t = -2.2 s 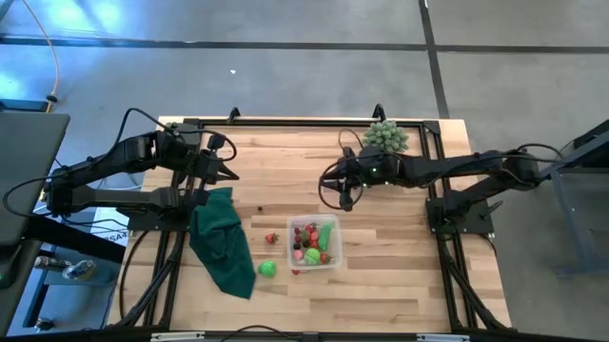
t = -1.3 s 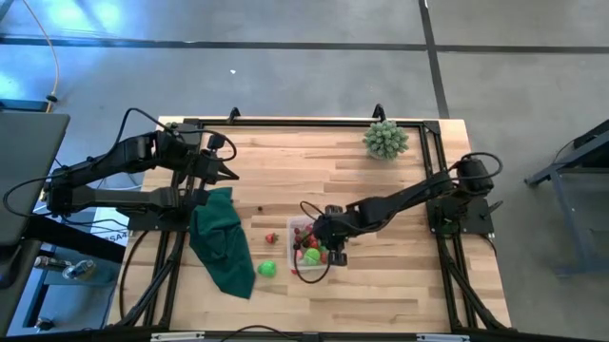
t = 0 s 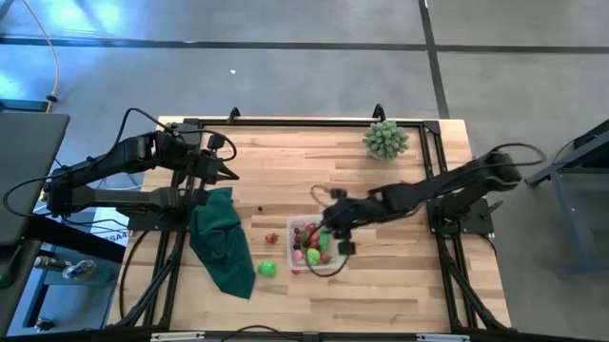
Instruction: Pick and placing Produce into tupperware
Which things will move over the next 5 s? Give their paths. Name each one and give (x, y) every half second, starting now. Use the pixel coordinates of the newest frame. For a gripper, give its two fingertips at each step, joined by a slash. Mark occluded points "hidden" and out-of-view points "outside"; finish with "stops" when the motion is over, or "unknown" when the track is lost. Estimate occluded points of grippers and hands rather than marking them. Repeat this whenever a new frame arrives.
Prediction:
robot's left gripper: (238, 179)/(238, 179) (238, 179)/(238, 179) (238, 179)/(238, 179) (238, 179)/(238, 179) (238, 178)/(238, 178) (241, 175)/(241, 175) (232, 190)/(232, 190) (209, 175)/(209, 175) (240, 191)/(240, 191) (254, 202)/(254, 203) (256, 199)/(254, 206)
robot's right gripper: (321, 233)/(320, 225) (365, 205)/(364, 201) (371, 209)/(371, 207) stops

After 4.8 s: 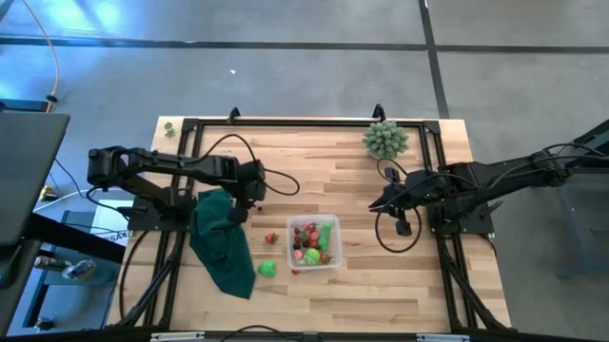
robot's left gripper: (256, 201)/(254, 206) (259, 200)/(256, 209) (263, 206)/(260, 214) (262, 205)/(259, 214) (261, 205)/(259, 214) (260, 208)/(259, 213) (260, 209)/(259, 212) (267, 202)/(266, 205) (285, 196)/(284, 201) (300, 225)/(298, 229) (306, 239)/(304, 242)

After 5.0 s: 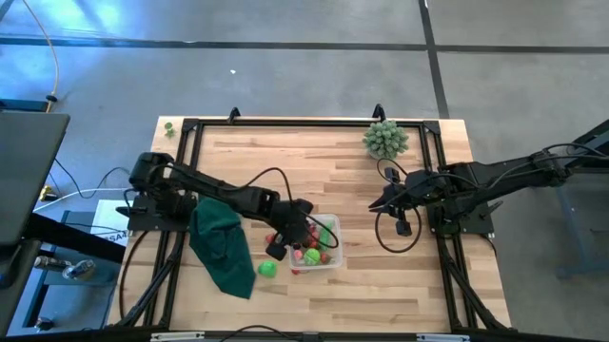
robot's left gripper: (306, 238)/(303, 242) (309, 241)/(307, 245) (310, 238)/(305, 246) (299, 229)/(297, 235) (271, 213)/(269, 219) (262, 228)/(260, 233) (267, 231)/(265, 239) (270, 231)/(266, 243) (273, 233)/(269, 245) stops

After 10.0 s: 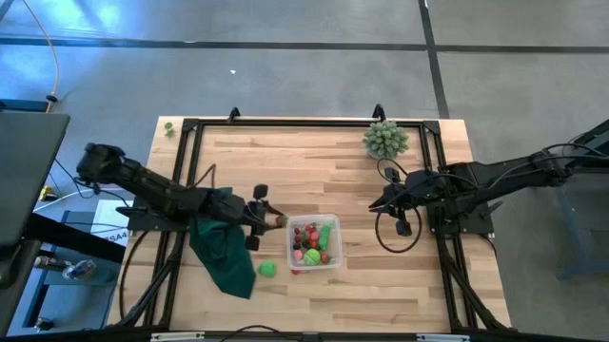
red strawberry: (282, 221) (297, 231) (312, 241) (312, 242) (311, 242) (309, 242) (306, 241) (306, 240) stops
robot's left gripper: (285, 218)/(284, 227) (304, 219)/(301, 229) (316, 237)/(311, 246) (313, 238)/(309, 246) (312, 240)/(308, 248) (314, 236)/(307, 248) (319, 226)/(314, 236) (316, 224)/(312, 232) (316, 217)/(312, 225) (316, 216)/(313, 224) (310, 209)/(306, 218)

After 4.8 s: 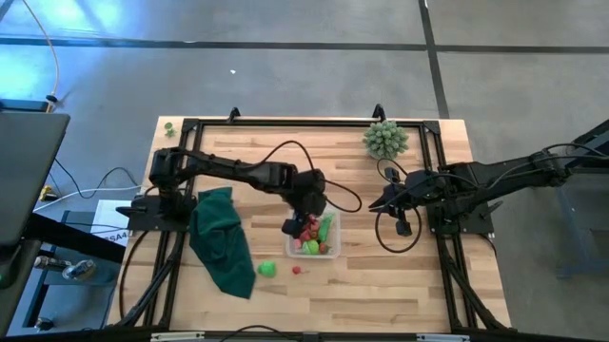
robot's left gripper: (317, 215)/(313, 223) (285, 199)/(282, 208) (262, 229)/(259, 239) (263, 248)/(259, 258) (270, 254)/(262, 271) (271, 258)/(262, 277) (274, 260)/(264, 280) (276, 262)/(267, 282) stops

